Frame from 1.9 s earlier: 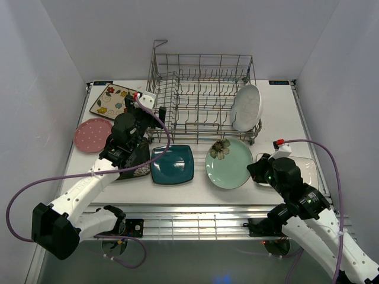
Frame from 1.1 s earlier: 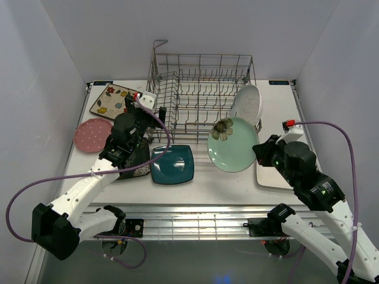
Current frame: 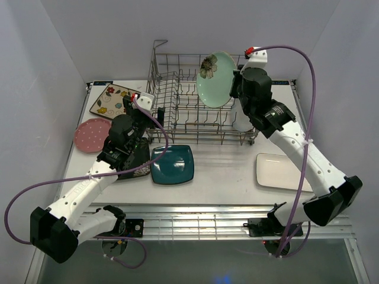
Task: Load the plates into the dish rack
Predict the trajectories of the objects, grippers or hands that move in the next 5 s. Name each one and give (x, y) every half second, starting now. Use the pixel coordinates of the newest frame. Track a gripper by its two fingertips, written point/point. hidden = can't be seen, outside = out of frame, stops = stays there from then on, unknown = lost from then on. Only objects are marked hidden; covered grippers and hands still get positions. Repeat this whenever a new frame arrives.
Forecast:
light green flower plate: (217, 79) (219, 57) hidden hidden (238, 61) (238, 64) (236, 68) (236, 71) (236, 74) (237, 75) hidden
robot's right gripper: (236, 78)/(236, 78) (237, 55)/(237, 55) (238, 52)/(238, 52) (244, 52)/(244, 52) (243, 55)/(243, 55) (242, 59)/(242, 59) (238, 63)/(238, 63) (239, 65)/(239, 64) (238, 68)/(238, 68) (236, 69)/(240, 68) (235, 68)/(242, 67)

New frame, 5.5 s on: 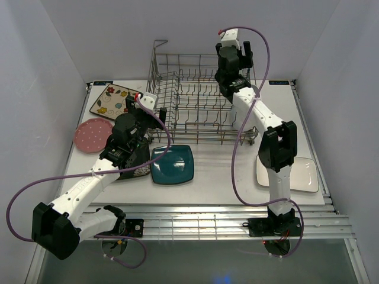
robot's right gripper: (234, 54)/(252, 53) (232, 62)/(253, 62) (225, 83)/(246, 81) (217, 109)/(237, 106) (207, 131)/(225, 126) (199, 154)/(215, 149) (191, 167)/(204, 165) (188, 171)/(200, 172) (183, 172)/(191, 176) (182, 170)/(189, 175) (184, 172)/(187, 176)

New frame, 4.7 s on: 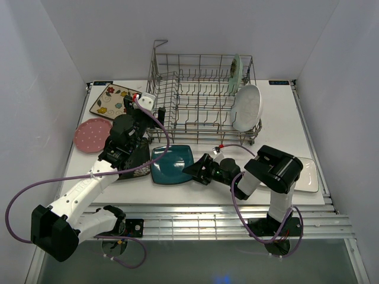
dark teal square plate: (172, 164) (172, 164) (172, 164) (174, 166) (177, 168) (178, 167) (182, 162) (189, 153) (196, 138) (203, 118) (214, 88)
robot's right gripper: (182, 169)/(188, 175) (184, 172)/(187, 175) (184, 172)/(186, 175) (186, 174)/(186, 174) (191, 177)/(191, 177) (193, 177)/(193, 177) (197, 171)/(197, 171) (206, 163)/(206, 163) (211, 153)/(211, 153) (220, 132)/(220, 132) (227, 101)/(227, 101)

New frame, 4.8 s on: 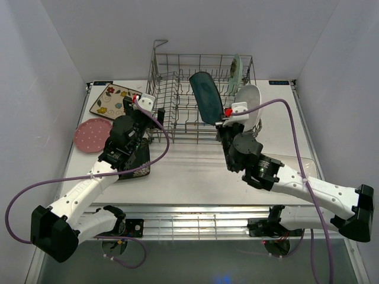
dark teal square plate: (207, 99) (225, 71) (231, 58) (226, 58) hidden hidden hidden hidden hidden hidden hidden
robot's right gripper: (222, 113)/(223, 113) (236, 86)/(236, 86) (241, 69)/(241, 69) (234, 67)/(234, 67) (237, 66)/(237, 66) (234, 71)/(234, 71) (235, 71)/(235, 71) (235, 72)/(235, 72) (232, 73)/(233, 73) stops

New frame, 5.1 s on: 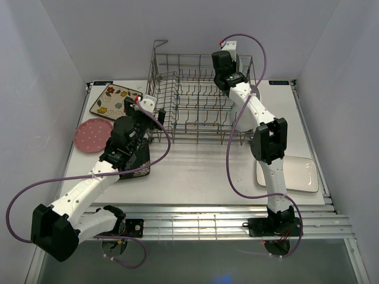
robot's right gripper: (231, 74)/(231, 74) (229, 73)/(230, 73) (231, 73)/(231, 73) (230, 74)/(230, 74) (227, 76)/(229, 76) (218, 82)/(226, 81) (226, 81)/(227, 81) (227, 82)/(228, 82) (227, 83)/(228, 83) (223, 80)/(231, 79) (221, 85)/(231, 85)

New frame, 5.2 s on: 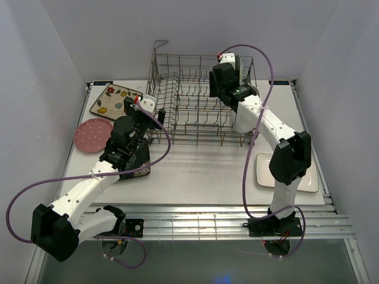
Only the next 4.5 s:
robot's left gripper: (141, 99)/(163, 108) (140, 99)/(161, 107) (133, 107)/(155, 114) (126, 118)/(148, 124) (114, 124)/(137, 129) (111, 125)/(134, 129) (103, 125)/(128, 127) (99, 126)/(125, 127) stops
robot's right gripper: (216, 89)/(230, 88) (210, 107)/(229, 104) (212, 121)/(232, 117) (205, 142)/(223, 137) (182, 165)/(197, 159) (159, 174)/(171, 171) (146, 175)/(155, 175) (141, 170)/(150, 172) (139, 168)/(148, 169) (141, 168)/(146, 169)

